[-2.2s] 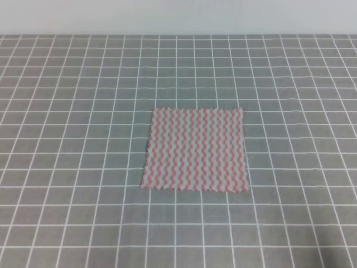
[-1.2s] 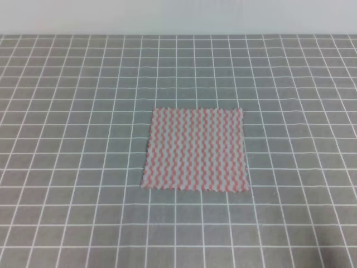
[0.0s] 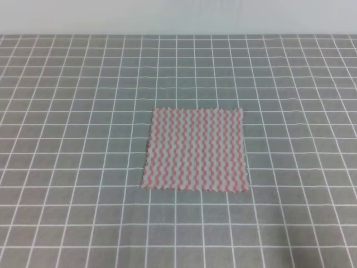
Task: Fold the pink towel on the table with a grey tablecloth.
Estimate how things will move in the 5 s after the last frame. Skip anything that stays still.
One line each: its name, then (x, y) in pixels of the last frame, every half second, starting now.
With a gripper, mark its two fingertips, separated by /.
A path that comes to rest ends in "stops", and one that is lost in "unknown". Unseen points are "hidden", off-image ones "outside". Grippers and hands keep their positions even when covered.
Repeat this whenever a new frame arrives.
left gripper: outside outside outside outside outside outside (54, 146)/(55, 164) (113, 144)/(114, 157) (139, 141)/(134, 152) stops
right gripper: outside outside outside outside outside outside (284, 167)/(289, 179) (245, 170)/(258, 182) (226, 177)/(241, 193) (222, 174)/(238, 192) (222, 172)/(239, 189)

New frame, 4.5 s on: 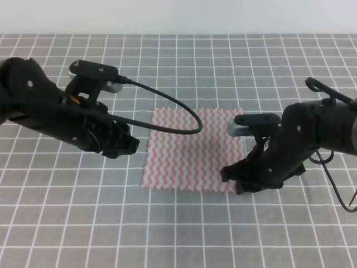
pink zigzag towel: (196, 150) (196, 150) (196, 150) (195, 150) (193, 146) (191, 142) (191, 138) (191, 135) (194, 131) (196, 130) (196, 128)
left gripper: (139, 141)/(134, 152) (138, 141)/(134, 152) (137, 142)/(133, 153) (137, 143)/(132, 154) (137, 156)/(129, 172) (152, 177)/(153, 192) (158, 176)/(161, 187) (160, 168)/(162, 177) (164, 146)/(166, 151) (169, 127)/(171, 131) (166, 117)/(168, 121)
right gripper: (222, 174)/(238, 192) (222, 172)/(239, 189) (222, 169)/(240, 187) (220, 167)/(240, 185) (216, 147)/(237, 162) (212, 135)/(232, 148) (213, 125)/(233, 138) (216, 119)/(236, 131) (222, 117)/(242, 129) (221, 121)/(242, 132) (218, 120)/(239, 130)

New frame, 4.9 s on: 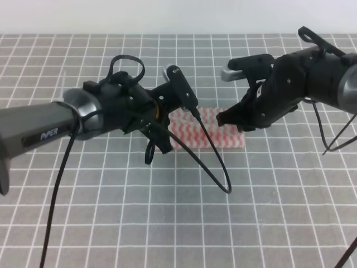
pink zigzag towel: (196, 128) (196, 127) (196, 127) (195, 124) (195, 123) (196, 123) (196, 123) (195, 120) stops
left gripper: (166, 117)/(168, 122) (167, 115)/(169, 119) (168, 112)/(170, 117) (168, 105)/(170, 110) (166, 104)/(167, 109) (166, 108)/(167, 113) (168, 107)/(171, 113) (163, 104)/(167, 113) (157, 82)/(165, 96) (156, 90)/(167, 108) (166, 115)/(177, 135)
right gripper: (219, 120)/(239, 131) (218, 119)/(238, 128) (216, 119)/(237, 126) (215, 113)/(236, 120) (216, 118)/(236, 126) (218, 115)/(237, 124) (221, 109)/(237, 119) (222, 107)/(237, 117) (221, 99)/(236, 111) (215, 108)/(227, 126) (215, 113)/(227, 131)

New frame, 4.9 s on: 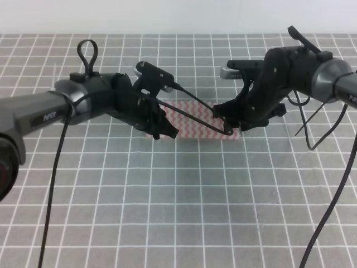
pink zigzag towel: (193, 120) (192, 120) (189, 120) (185, 120) (181, 121) (176, 121) (171, 122) (169, 122) (167, 122) stops
left gripper: (166, 114)/(177, 135) (166, 115)/(177, 136) (156, 111)/(173, 123) (147, 108)/(168, 111) (139, 102)/(163, 99) (137, 86)/(154, 90) (136, 71)/(144, 82) (135, 74)/(143, 84) (134, 76)/(142, 86) stops
right gripper: (214, 112)/(227, 131) (216, 114)/(229, 133) (210, 106)/(224, 124) (205, 98)/(219, 115) (197, 92)/(212, 109) (181, 94)/(194, 111) (164, 97)/(177, 113) (153, 103)/(165, 119) (143, 109)/(153, 126) (136, 107)/(141, 125) (134, 106)/(137, 124)

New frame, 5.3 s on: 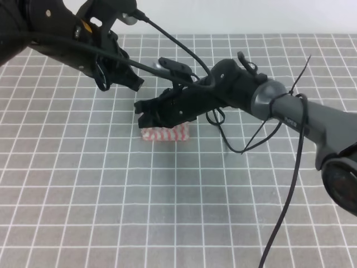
right gripper: (136, 107)/(141, 126) (156, 92)/(164, 107) (162, 89)/(173, 101) (212, 100)/(216, 118) (261, 110)/(259, 134) (312, 130)/(313, 168) (315, 139)/(319, 180) (312, 147)/(316, 187) (318, 169)/(333, 218) outside outside

